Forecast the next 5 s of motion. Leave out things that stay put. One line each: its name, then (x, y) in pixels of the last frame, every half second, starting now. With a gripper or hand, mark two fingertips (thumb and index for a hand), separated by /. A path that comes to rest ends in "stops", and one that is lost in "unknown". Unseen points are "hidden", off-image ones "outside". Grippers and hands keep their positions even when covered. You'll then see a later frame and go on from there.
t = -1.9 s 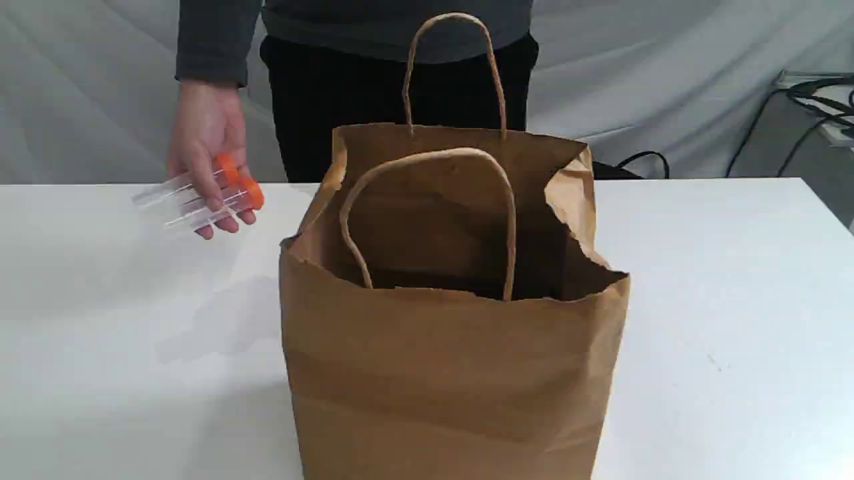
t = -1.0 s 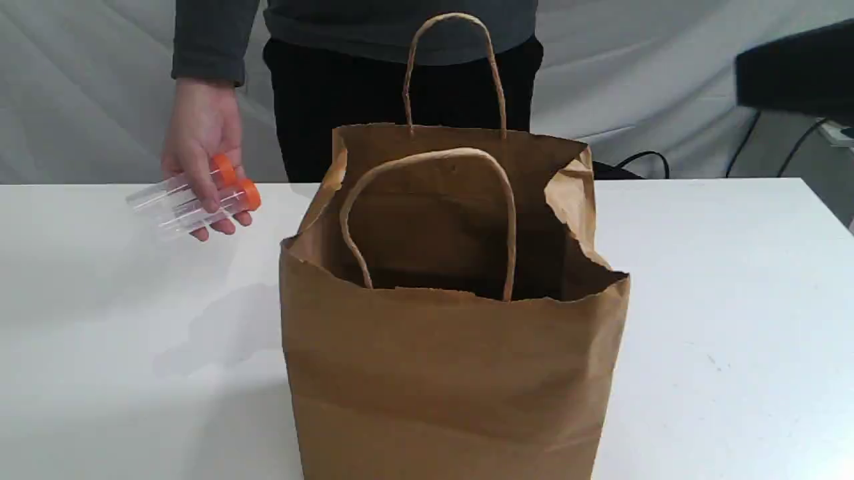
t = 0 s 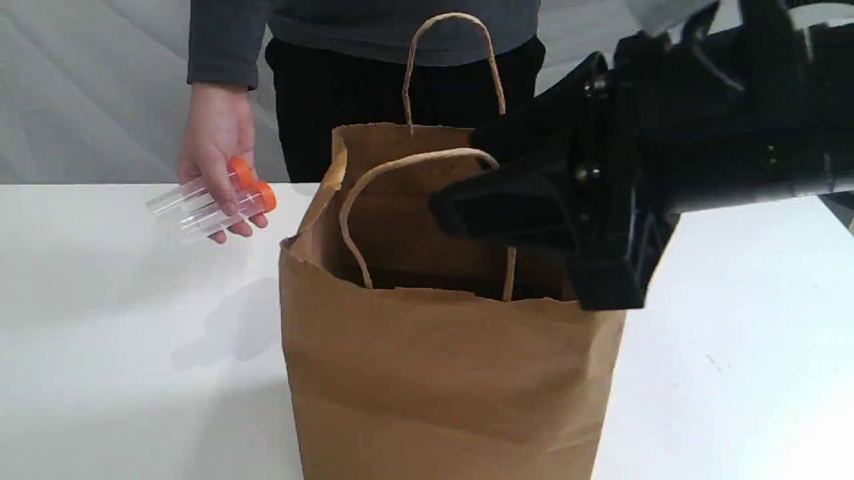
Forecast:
brown paper bag: (451, 300) (452, 300) (452, 300) (452, 301) (452, 301) (452, 301) (454, 303) (454, 307) (447, 293) (488, 232) (476, 248)
clear tube with orange cap: (200, 191) (201, 190) (200, 188) (197, 186) (195, 187) (196, 187) (200, 187) (205, 188) (203, 189) (163, 163) (355, 37)
clear tube with orange cap: (227, 215) (228, 214) (227, 212) (224, 210) (222, 210) (224, 208) (227, 209) (232, 212) (229, 213) (173, 196) (362, 59)
left gripper: outside outside outside outside (253, 92)/(269, 75) (390, 123)/(404, 107) (351, 176)/(386, 157) (340, 193)/(375, 171) (339, 191)/(359, 176) (294, 112)/(306, 99) (292, 132)/(306, 117)
right gripper: (434, 212)/(474, 141) (444, 192)/(475, 150) (449, 181)/(476, 156) (448, 185)/(476, 159) (446, 190)/(476, 163) (444, 195)/(476, 168) (443, 204)/(475, 176) (439, 215)/(472, 185) (434, 172)/(468, 143) (450, 0)/(475, 0) (410, 0)/(438, 0)
hand on the left: (232, 211)/(264, 224) (234, 210)/(266, 223) (232, 208)/(265, 222) (228, 206)/(261, 221) (225, 206)/(259, 221) (227, 207)/(262, 221) (229, 208)/(263, 221) (235, 209)/(268, 223) (232, 209)/(266, 224) (179, 188)/(209, 219) outside

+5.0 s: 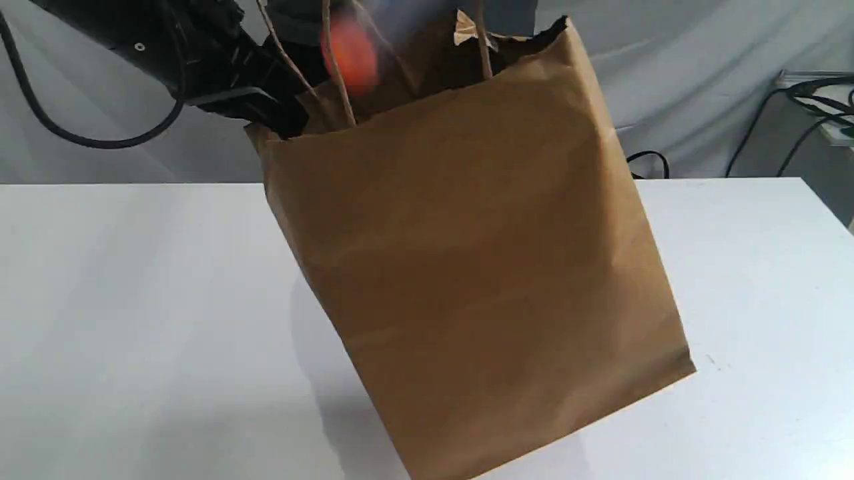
brown paper bag: (476, 248) (482, 287) (488, 325) (491, 369) (491, 373) (496, 381) (500, 379) (544, 370) (569, 367) (576, 367) (578, 366)
left gripper: (292, 132)/(306, 117) (293, 95)/(305, 83) (295, 68)/(306, 57) (306, 81)/(315, 67) (306, 83)/(316, 68) (306, 85)/(316, 71) (310, 153)/(320, 139) (310, 153)/(320, 139) (309, 154)/(320, 139) stops
right gripper: (410, 0)/(438, 0) (424, 15)/(451, 1) (432, 54)/(461, 27) (443, 225)/(474, 195) (440, 243)/(470, 213) (427, 281)/(452, 231) (472, 289)/(511, 200) (532, 314)/(570, 200) (582, 376)/(606, 236) (681, 479)/(631, 347) (726, 479)/(684, 350)
hand on the left: outside outside (275, 138)/(262, 146) (358, 113)/(347, 125) (487, 24)/(460, 61) (508, 32)/(492, 59) (458, 75)/(447, 91) (385, 101)/(377, 115) (326, 117)/(316, 121) outside outside
hand on the right: outside outside outside (563, 7)/(563, 24) (579, 84)/(584, 96) (587, 77)/(590, 91) (600, 72)/(604, 84) (601, 53)/(600, 69) (591, 40)/(587, 59) outside outside

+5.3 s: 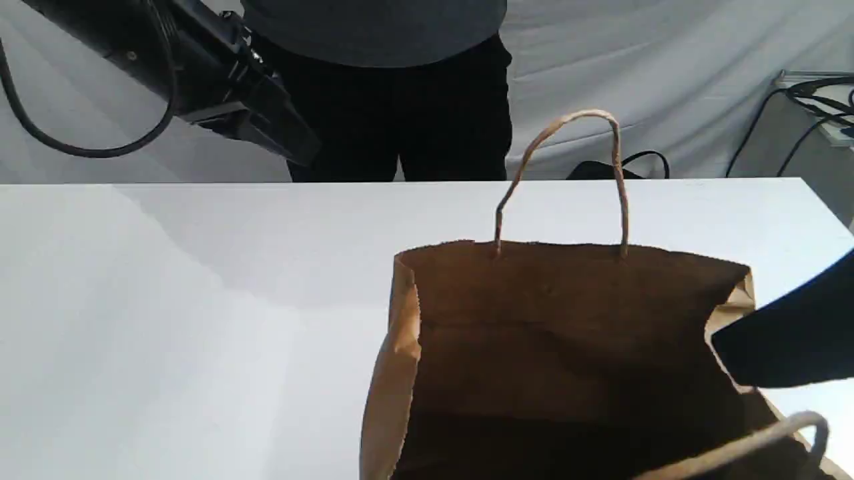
left gripper: (308, 163)/(319, 148) (296, 232)/(308, 217) (274, 273)/(285, 257) (224, 217)/(228, 199) outside outside outside outside outside outside outside
hand on the left: outside outside outside outside (241, 28)/(239, 50) (236, 51)/(232, 70) (241, 53)/(239, 73) (239, 52)/(237, 72) (236, 51)/(235, 71) (231, 50)/(230, 70) (229, 51)/(226, 71)

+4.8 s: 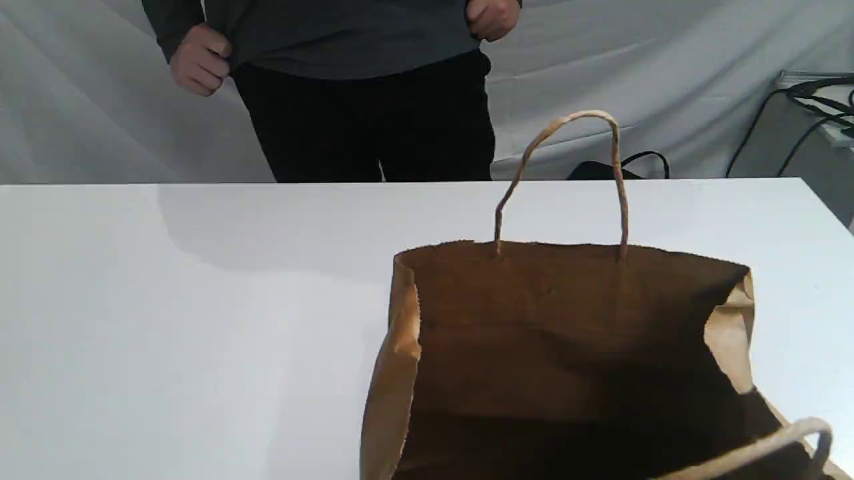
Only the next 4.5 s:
hand on the left: (228, 51)/(226, 71) (230, 51)/(227, 72) (230, 51)/(227, 73) (229, 52)/(226, 74) (191, 126)/(199, 130) (232, 166)/(225, 166) (239, 165)/(230, 165) (238, 163)/(227, 164) (225, 161)/(215, 161) (220, 161)/(211, 160)

